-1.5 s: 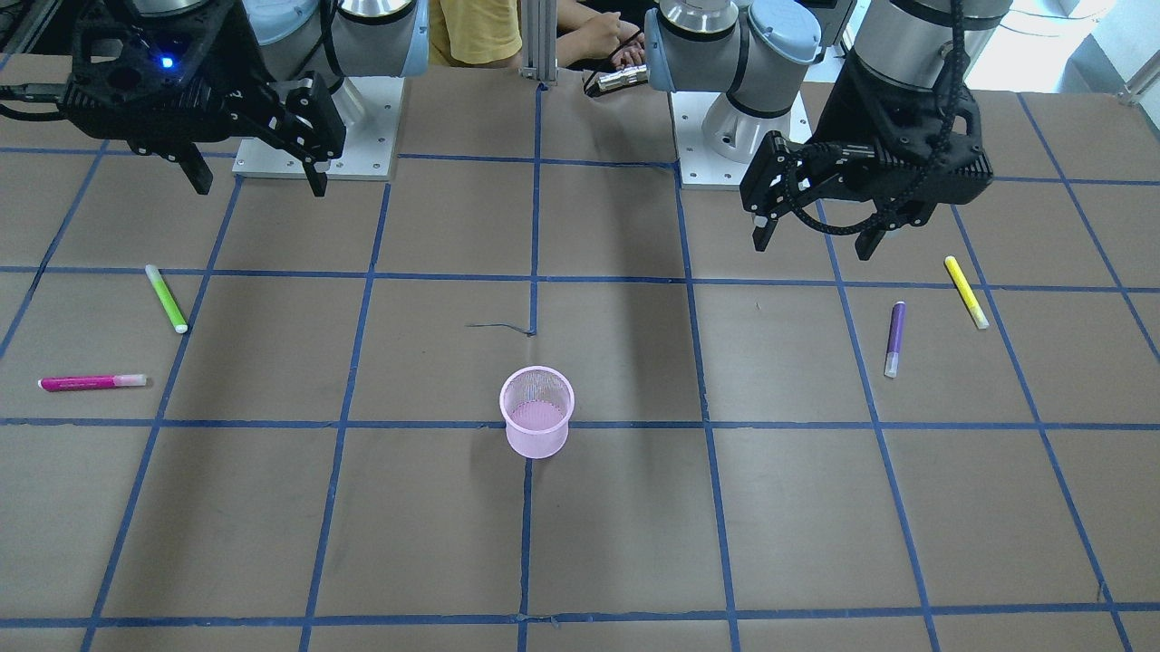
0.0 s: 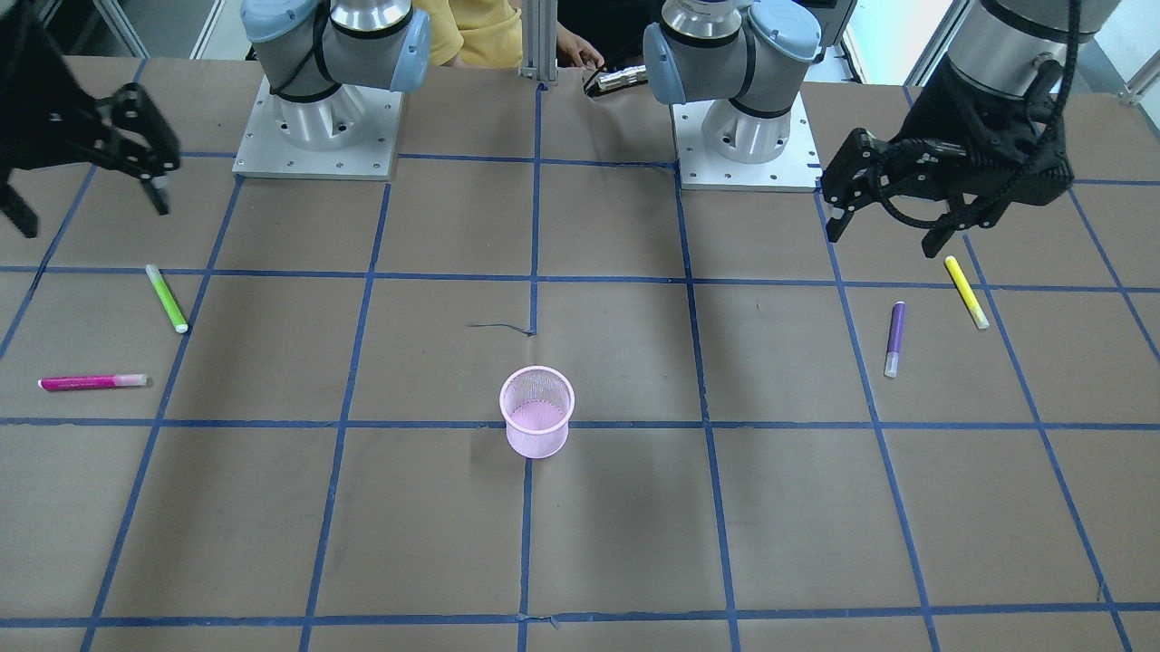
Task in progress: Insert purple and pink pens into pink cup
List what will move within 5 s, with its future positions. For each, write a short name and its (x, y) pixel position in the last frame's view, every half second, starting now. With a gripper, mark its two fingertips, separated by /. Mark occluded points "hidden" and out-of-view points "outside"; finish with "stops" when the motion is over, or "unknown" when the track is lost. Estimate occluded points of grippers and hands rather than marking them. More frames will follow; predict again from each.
purple pen: (895, 339) (895, 339) (895, 339) (895, 339) (895, 339) (895, 339) (895, 339) (895, 339) (895, 339) (915, 340) (944, 343)
robot's left gripper: (918, 253)/(830, 239) (995, 258)/(917, 236) (1002, 280)/(941, 247) (989, 317)/(932, 285) (952, 326)/(901, 293) (929, 322)/(880, 296) (921, 322)/(879, 302) (915, 327)/(881, 310) (911, 328)/(883, 314) (900, 327)/(884, 319) (912, 327)/(903, 323)
robot's right gripper: (164, 209)/(43, 229) (0, 236)/outside outside outside (14, 363)/outside (63, 362)/(45, 421) (76, 368)/(64, 422) (78, 374)/(68, 416) (74, 390)/(72, 400) (49, 379)/(46, 390) (29, 364)/(24, 376)

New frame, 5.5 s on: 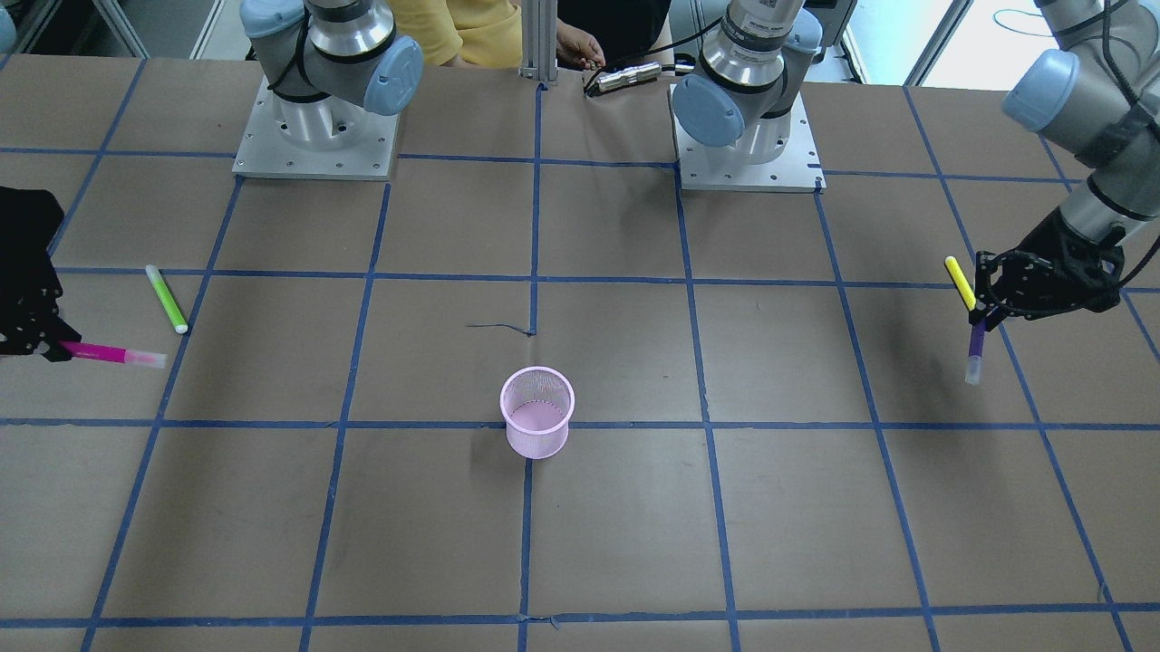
pink pen: (111, 353) (196, 337) (311, 334) (378, 344) (429, 359) (481, 373) (511, 394) (531, 416) stops
purple pen: (975, 346) (987, 334) (938, 320) (919, 316) (910, 316) (901, 315) (899, 315) (899, 315) (899, 313) (825, 318) (762, 323)
robot's left gripper: (980, 327)/(969, 322) (1002, 310)/(989, 304) (956, 290)/(942, 285) (919, 284)/(904, 279) (918, 286)/(903, 281) (918, 286)/(903, 281) (917, 286)/(903, 281) (918, 287)/(904, 281) (919, 282)/(905, 276) (868, 282)/(853, 277) (773, 297)/(762, 290)
robot's right gripper: (70, 344)/(63, 357) (154, 320)/(147, 334) (282, 312)/(273, 325) (380, 321)/(372, 333) (473, 354)/(469, 366) (476, 360)/(473, 372) (493, 368)/(492, 379) (495, 349)/(489, 389) (421, 313)/(385, 364) (285, 264)/(209, 298) (293, 227)/(217, 238)

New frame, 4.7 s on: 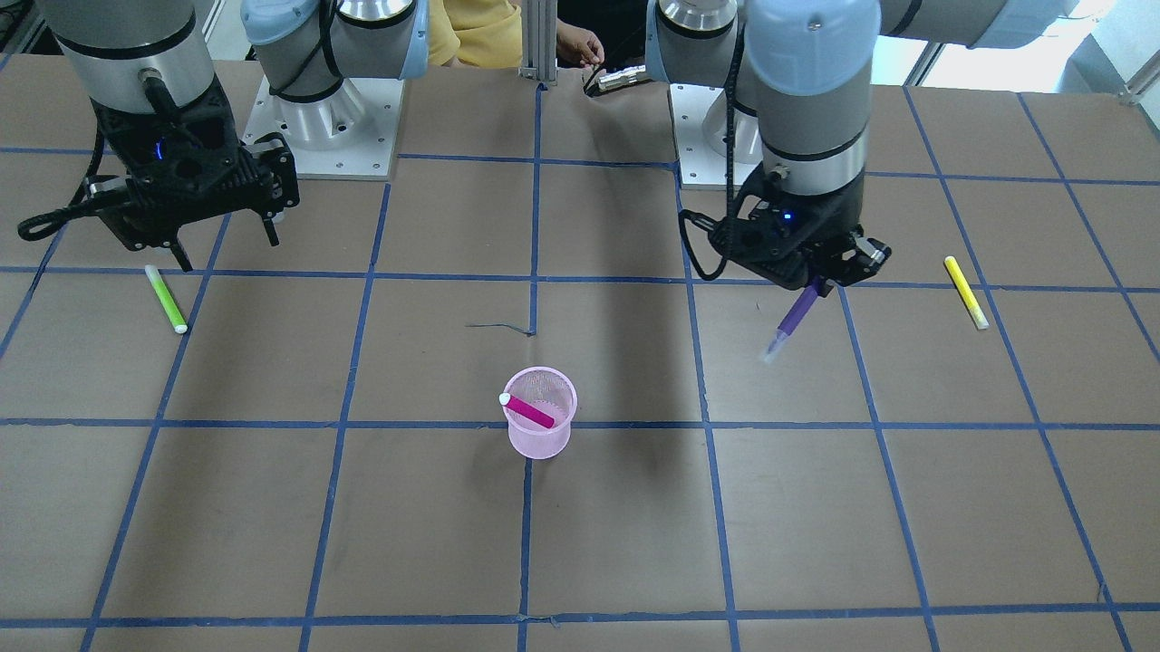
purple pen: (792, 321) (739, 326) (686, 331) (646, 337) (618, 344) (593, 352) (576, 364) (563, 383) (550, 403) stops
robot's left gripper: (826, 289)/(813, 283) (747, 300)/(738, 292) (705, 309)/(699, 302) (668, 326)/(666, 319) (640, 337)/(641, 330) (606, 339)/(608, 333) (593, 352)/(596, 345) (589, 356)/(592, 350) (588, 359)/(592, 350) (584, 361)/(592, 340) (632, 353)/(633, 320)
robot's right gripper: (273, 242)/(194, 266) (304, 226)/(229, 231) (313, 237)/(234, 233) (314, 241)/(233, 236) (313, 242)/(231, 237) (313, 243)/(231, 238) stops

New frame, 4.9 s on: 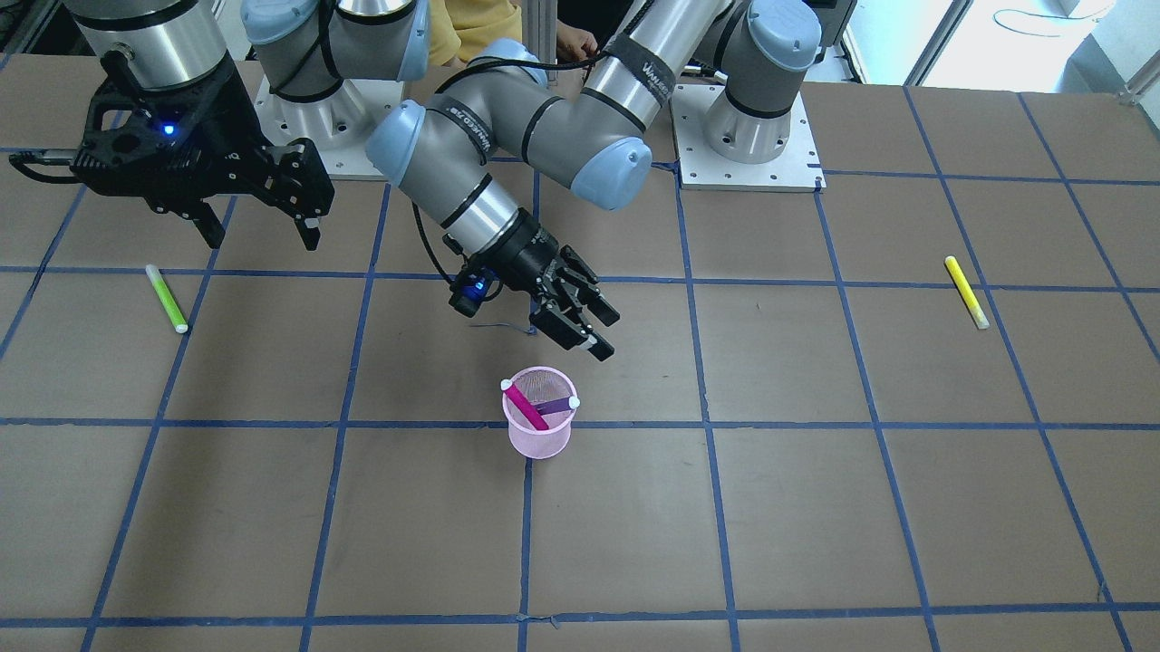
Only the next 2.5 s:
robot's left gripper: (609, 356)/(614, 324) (683, 344)/(667, 304) (776, 324)/(721, 283) (875, 275)/(783, 248) (888, 242)/(796, 239) (877, 244)/(783, 248)

